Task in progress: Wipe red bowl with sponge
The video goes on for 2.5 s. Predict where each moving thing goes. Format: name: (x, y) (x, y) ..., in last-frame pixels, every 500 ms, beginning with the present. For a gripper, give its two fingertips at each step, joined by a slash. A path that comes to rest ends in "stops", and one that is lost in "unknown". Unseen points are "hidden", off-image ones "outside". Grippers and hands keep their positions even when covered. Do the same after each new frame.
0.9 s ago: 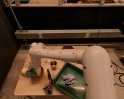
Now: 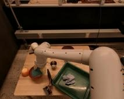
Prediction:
teal sponge: (37, 72) (35, 70) (32, 70) (30, 71) (34, 71) (37, 72)
robot's right gripper: (39, 70)/(38, 70) (37, 67)/(37, 67) (32, 67)/(32, 66) (31, 70)/(31, 69) (36, 72)/(35, 71) (39, 68)/(38, 68)

